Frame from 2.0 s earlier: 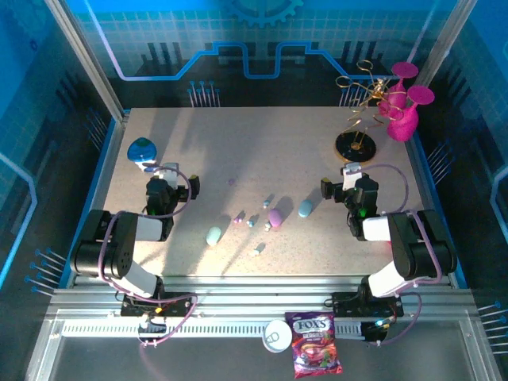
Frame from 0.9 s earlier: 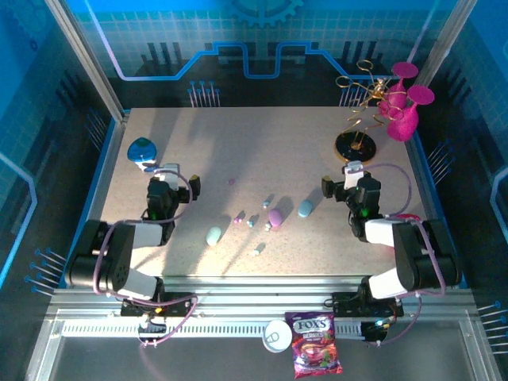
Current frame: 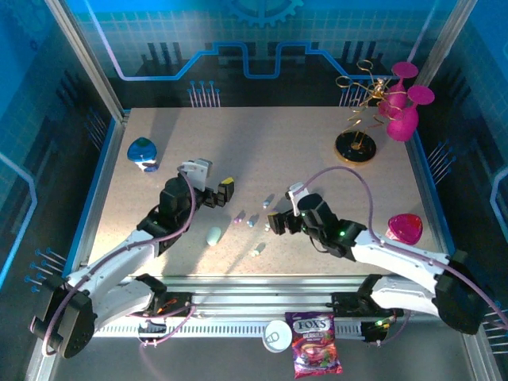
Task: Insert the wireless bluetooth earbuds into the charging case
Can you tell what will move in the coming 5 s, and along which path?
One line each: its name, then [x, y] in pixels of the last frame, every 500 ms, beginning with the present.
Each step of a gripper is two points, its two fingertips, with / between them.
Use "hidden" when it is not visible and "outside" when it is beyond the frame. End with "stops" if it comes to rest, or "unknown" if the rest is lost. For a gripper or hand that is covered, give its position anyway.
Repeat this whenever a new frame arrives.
purple charging case: hidden [275, 217] hidden hidden [273, 208] [272, 194] [292, 186] [303, 188] [303, 192] stops
robot's left gripper: [202, 169]/[230, 179] [203, 170]/[230, 180] [204, 172]/[231, 182] [205, 173]/[232, 183] [213, 168]/[239, 180] [243, 179]/[254, 206] [249, 182]/[259, 208] stops
robot's right gripper: [273, 214]/[299, 202] [272, 223]/[290, 216] [272, 220]/[285, 216] [274, 222]/[284, 219] [269, 213]/[276, 207] [276, 198]/[280, 190] [291, 181]/[298, 179] [301, 195]/[309, 195] [296, 187]/[314, 188] [298, 187]/[312, 185] [298, 193]/[308, 191]

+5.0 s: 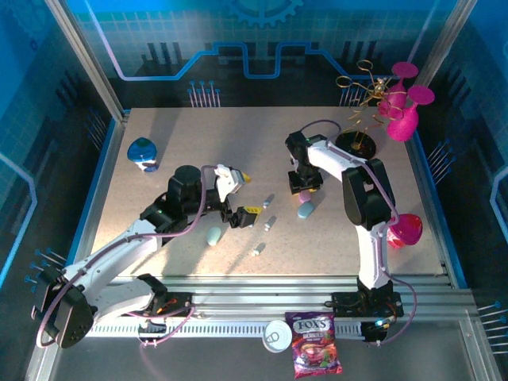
purple charging case: [304, 194] [303, 183] [298, 177] [296, 176] [299, 177] [302, 178] [304, 178] [303, 179] [292, 188] [281, 197] [274, 209]
robot's left gripper: [251, 181]/[262, 209] [258, 184]/[272, 209] [275, 182]/[293, 203] [287, 178]/[298, 198] [292, 176]/[301, 193] [301, 174]/[308, 187] [301, 175]/[306, 184] [302, 176]/[306, 183] [288, 179]/[293, 186] [272, 185]/[276, 194] [271, 201]/[272, 211]
robot's right gripper: [298, 193]/[308, 191] [298, 183]/[307, 183] [296, 170]/[303, 174] [295, 169]/[300, 175] [298, 169]/[303, 175] [299, 169]/[304, 175] [302, 169]/[306, 175] [301, 166]/[308, 176] [311, 159]/[326, 165] [312, 185]/[330, 171] [288, 214]/[293, 189]

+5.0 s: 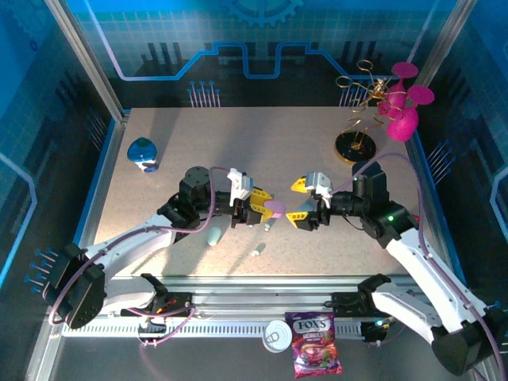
purple charging case: [274, 209] [274, 213] [275, 211] [274, 208] [274, 204] [273, 201] stops
robot's right gripper: [288, 214]/[292, 190] [279, 216]/[280, 196] [278, 220]/[277, 201] [277, 216]/[277, 206] [278, 211]/[278, 201] [275, 208]/[275, 199] [275, 208]/[275, 199] [275, 208]/[275, 199] [275, 211]/[275, 195] [278, 202]/[280, 185] [282, 187]/[289, 171]

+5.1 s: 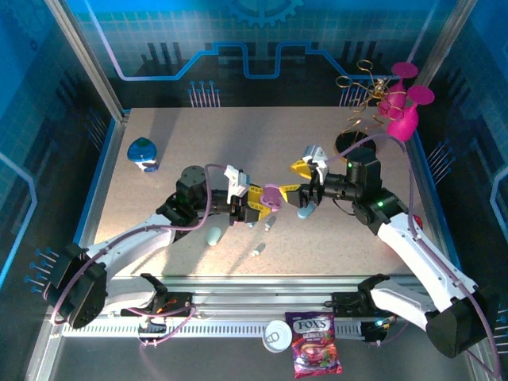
purple charging case: [271, 198] [273, 195] [272, 194] [272, 192] [272, 191] [272, 191] [272, 190] [270, 187] [260, 175] [240, 157] [231, 155]
robot's left gripper: [270, 199]/[270, 209] [271, 191]/[272, 201] [271, 192]/[271, 201] [270, 193]/[270, 202] [270, 194]/[270, 203] [270, 193]/[270, 203] [271, 191]/[271, 204] [271, 193]/[271, 202] [258, 178]/[260, 187] [239, 161]/[242, 169] [229, 157]/[233, 165]
robot's right gripper: [281, 187]/[290, 170] [284, 194]/[293, 172] [277, 199]/[285, 177] [282, 184]/[289, 170] [280, 187]/[284, 177] [282, 183]/[282, 183] [281, 182]/[281, 182] [279, 186]/[283, 177] [287, 184]/[300, 167] [268, 190]/[283, 183] [237, 193]/[246, 186]

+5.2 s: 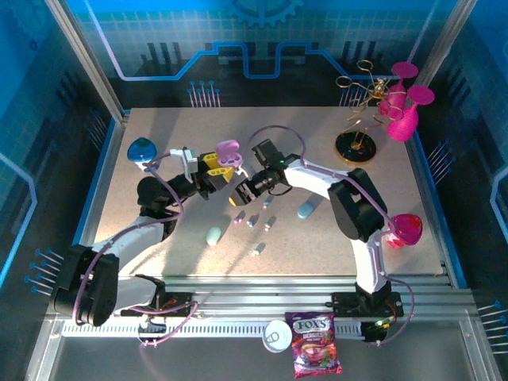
robot's right gripper: [231, 202]/[239, 195] [227, 219]/[234, 212] [232, 225]/[236, 220] [234, 225]/[238, 220] [234, 222]/[237, 219] [234, 222]/[236, 218] [234, 224]/[237, 220] [233, 225]/[235, 222] [233, 226]/[235, 223] [239, 225]/[240, 223] [268, 200]/[271, 199]

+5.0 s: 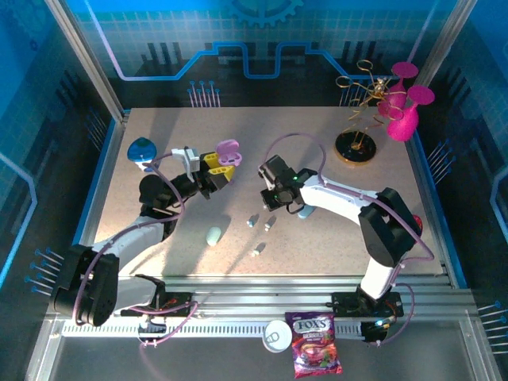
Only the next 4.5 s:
purple charging case: [229, 153] [228, 154] [231, 156] [240, 162] [252, 171] [260, 178] [261, 179] [259, 178] [248, 174] [238, 171]
robot's left gripper: [228, 157]/[233, 165] [228, 157]/[232, 165] [231, 160]/[235, 168] [240, 165]/[244, 172] [252, 176]/[257, 183] [260, 179]/[265, 187] [261, 180]/[266, 188] [261, 179]/[266, 187] [241, 169]/[247, 177] [233, 170]/[239, 179]
robot's right gripper: [270, 200]/[273, 199] [292, 193]/[294, 192] [299, 193]/[301, 192] [294, 187]/[297, 186] [274, 178]/[276, 178] [263, 176]/[265, 176] [259, 179]/[262, 178] [256, 179]/[268, 176] [268, 176]/[282, 174] [246, 180]/[257, 180]

